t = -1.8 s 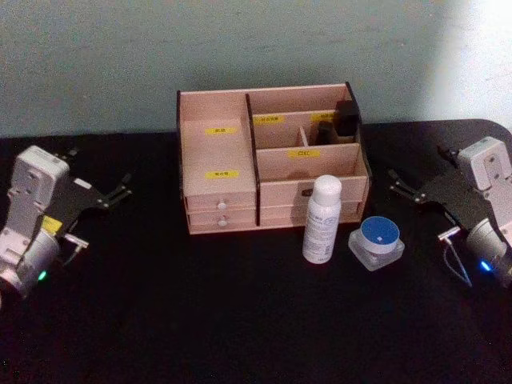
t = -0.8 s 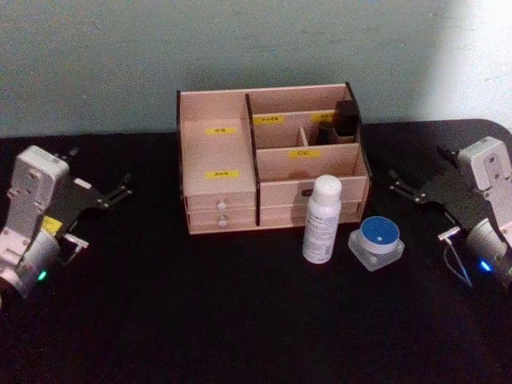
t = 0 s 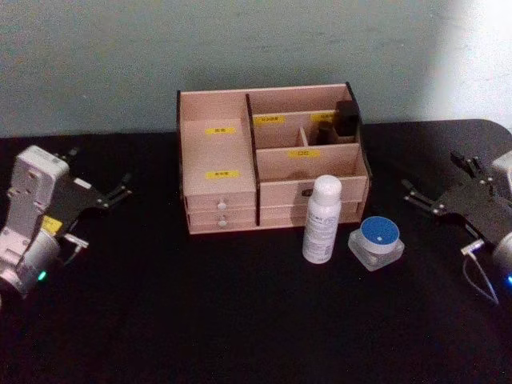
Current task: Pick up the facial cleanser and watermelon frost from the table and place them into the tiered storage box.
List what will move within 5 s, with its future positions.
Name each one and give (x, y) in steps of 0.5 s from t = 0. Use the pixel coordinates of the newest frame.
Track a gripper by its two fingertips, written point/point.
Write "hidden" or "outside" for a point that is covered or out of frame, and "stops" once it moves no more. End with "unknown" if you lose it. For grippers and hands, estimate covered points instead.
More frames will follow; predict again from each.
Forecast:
robot's right gripper: (407, 182)/(455, 154) (380, 220)/(424, 186) (346, 239)/(385, 202) (327, 240)/(363, 205) (317, 233)/(352, 200) (311, 226)/(346, 195) (306, 225)/(341, 195) (301, 224)/(336, 194) (302, 224)/(336, 194) (306, 219)/(331, 198) (308, 217)/(329, 199)

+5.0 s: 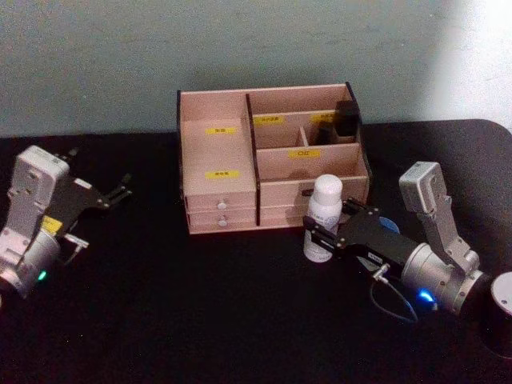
white spray bottle: (322, 219) (322, 214) (317, 167) (312, 125) (306, 103) (297, 98) (290, 95) (289, 98) (289, 104) (289, 110) (290, 116)
robot's right gripper: (308, 217)/(329, 199) (307, 212)/(328, 192) (301, 167)/(323, 148) (296, 119)/(320, 101) (290, 99)/(314, 83) (281, 92)/(305, 77) (275, 91)/(298, 76) (274, 94)/(297, 80) (272, 101)/(295, 88) (274, 111)/(295, 98) (275, 114)/(296, 102)

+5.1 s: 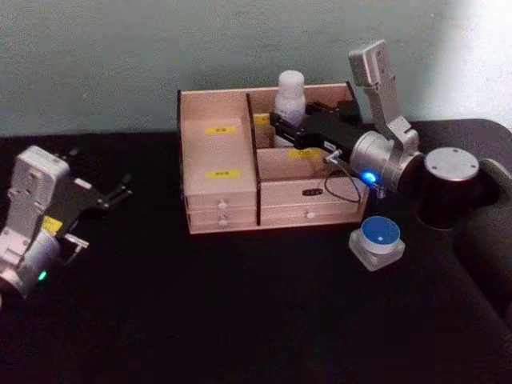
white spray bottle: (290, 117) (288, 121) (287, 125) stops
robot's right gripper: (275, 114)/(296, 102) (271, 117)/(300, 100) (268, 119)/(304, 98) (284, 107)/(322, 85) (324, 140)/(362, 113) (366, 200)/(404, 171) (378, 235)/(415, 208) (376, 244)/(413, 219) (372, 247)/(409, 223) (369, 246)/(405, 222) (366, 247)/(402, 222)

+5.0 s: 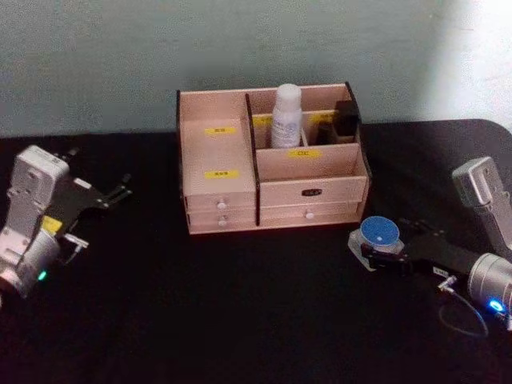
clear jar with blue lid: (377, 243) (377, 243) (377, 243) (377, 243) (377, 242) (378, 242) (374, 240) (352, 235) (319, 220) (284, 204) (256, 190)
robot's right gripper: (366, 247)/(402, 222) (367, 246)/(403, 222) (367, 247)/(403, 224) (367, 247)/(404, 224) (372, 243)/(398, 226) (372, 243)/(397, 227) (371, 242)/(396, 225) (353, 241)/(376, 221) (316, 224)/(337, 201) (280, 210)/(300, 184) (252, 196)/(271, 170)

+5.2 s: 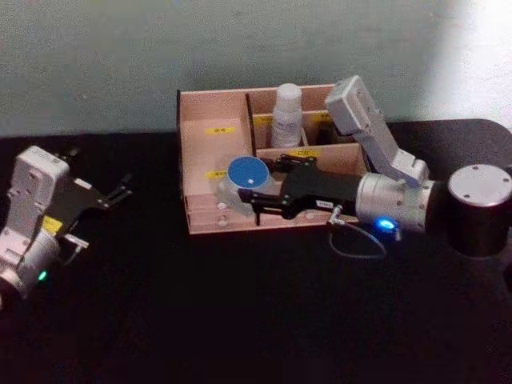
clear jar with blue lid: (246, 185) (231, 165) (226, 150) (222, 150) (220, 150) (219, 152) (218, 155) stops
robot's right gripper: (243, 190)/(262, 163) (227, 168)/(246, 143) (221, 152)/(240, 129) (217, 152)/(237, 131) (215, 153)/(235, 133) (215, 153)/(235, 133) (212, 159)/(240, 130) (212, 158)/(240, 129) (211, 148)/(240, 116) (259, 134)/(291, 100) (386, 73)/(437, 51)

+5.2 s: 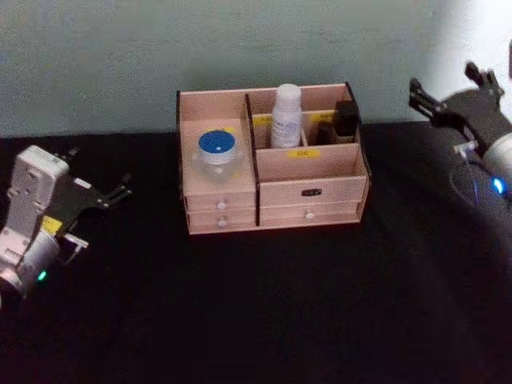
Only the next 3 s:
robot's right gripper: (418, 86)/(472, 69) (425, 146)/(476, 136) (422, 160)/(472, 151) stops

